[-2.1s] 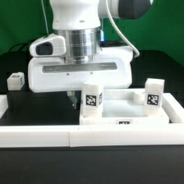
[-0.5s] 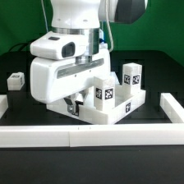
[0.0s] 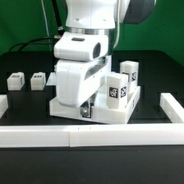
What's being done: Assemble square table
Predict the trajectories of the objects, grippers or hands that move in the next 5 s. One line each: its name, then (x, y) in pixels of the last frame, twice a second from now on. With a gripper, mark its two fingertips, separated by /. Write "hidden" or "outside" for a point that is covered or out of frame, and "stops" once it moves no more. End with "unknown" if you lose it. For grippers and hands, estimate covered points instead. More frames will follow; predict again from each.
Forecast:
white square tabletop: (96, 101) (100, 102) (113, 104) (113, 103) (110, 103) (100, 104) (95, 105) (95, 107) (96, 109) (94, 110) (121, 110)
gripper: (87, 113)/(88, 112) (105, 116)/(105, 114) (116, 117)/(115, 116) (121, 117)/(119, 116) (136, 116)/(134, 115) (131, 116)/(129, 115) (129, 116)/(127, 114) (124, 114)/(121, 113) (134, 112)/(131, 112) (132, 112)/(129, 111) (159, 112)/(155, 112)

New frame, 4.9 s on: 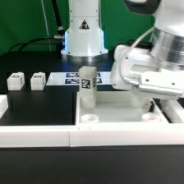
white square tabletop: (120, 110) (126, 110) (124, 110) stops
gripper: (154, 112)/(151, 112) (160, 112)/(157, 112) (157, 112)/(137, 109) (159, 114)/(129, 108) (163, 99)/(131, 90) (116, 48)/(85, 33) (81, 47)/(55, 31) (67, 51)/(54, 36) (43, 72)/(49, 55) (40, 73)/(54, 58) (19, 71)/(44, 66)

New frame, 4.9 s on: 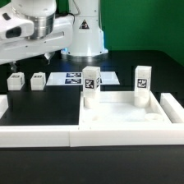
white table leg: (38, 81) (38, 81) (38, 81) (38, 81) (38, 81) (38, 81) (41, 81) (45, 81) (47, 81) (45, 73) (41, 54)
gripper: (18, 71)/(42, 65) (24, 72)/(49, 67) (31, 70)/(56, 68) (26, 71)/(51, 70) (21, 69)/(46, 67) (22, 71)/(47, 72) (25, 75)/(49, 76) (33, 80)/(56, 80) (40, 80)/(51, 80) (40, 80)/(51, 80) (34, 50)/(45, 48)

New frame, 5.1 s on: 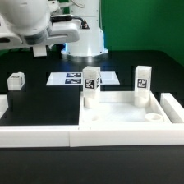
white square tabletop: (123, 110) (123, 110) (123, 110) (125, 110) (126, 109) (126, 109) (126, 109) (126, 109) (127, 109) (130, 109) (132, 109)
white table leg: (40, 50) (38, 55) (39, 54) (80, 61) (125, 70) (176, 82) (165, 74) (160, 87) (159, 92) (165, 96) (167, 97)
gripper: (33, 49)/(45, 48) (31, 55)/(44, 54) (50, 50)/(65, 50) (93, 58)/(108, 59) (108, 62)/(124, 62) (168, 79)/outside (157, 70)/(174, 69) (152, 82)/(169, 82) (153, 87)/(170, 86) (158, 93)/(174, 93) (160, 94)/(177, 94)

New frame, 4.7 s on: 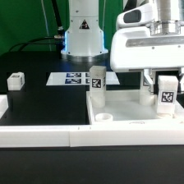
white table leg: (167, 97) (167, 97) (168, 98) (166, 98) (166, 98) (167, 98) (164, 97) (163, 97) (166, 98) (168, 100) (168, 100)
gripper: (160, 94)/(176, 93) (151, 94)/outside (150, 94)/outside (138, 81)/(176, 81) (145, 85)/(182, 84) (143, 92)/(181, 92) (150, 92)/(174, 92) (154, 92)/(170, 93) (157, 93)/(167, 97) (160, 92)/(165, 99) (156, 91)/(181, 99)

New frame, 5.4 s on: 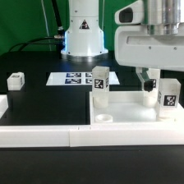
gripper: (151, 90)/outside (156, 94)/outside (161, 94)/(176, 96) (164, 94)/(169, 99) (160, 94)/(178, 101) (152, 96)/outside (149, 99)/outside (158, 99)/(175, 100) (157, 97)/(165, 103) (159, 95)/(162, 103) (157, 92)/(182, 103)

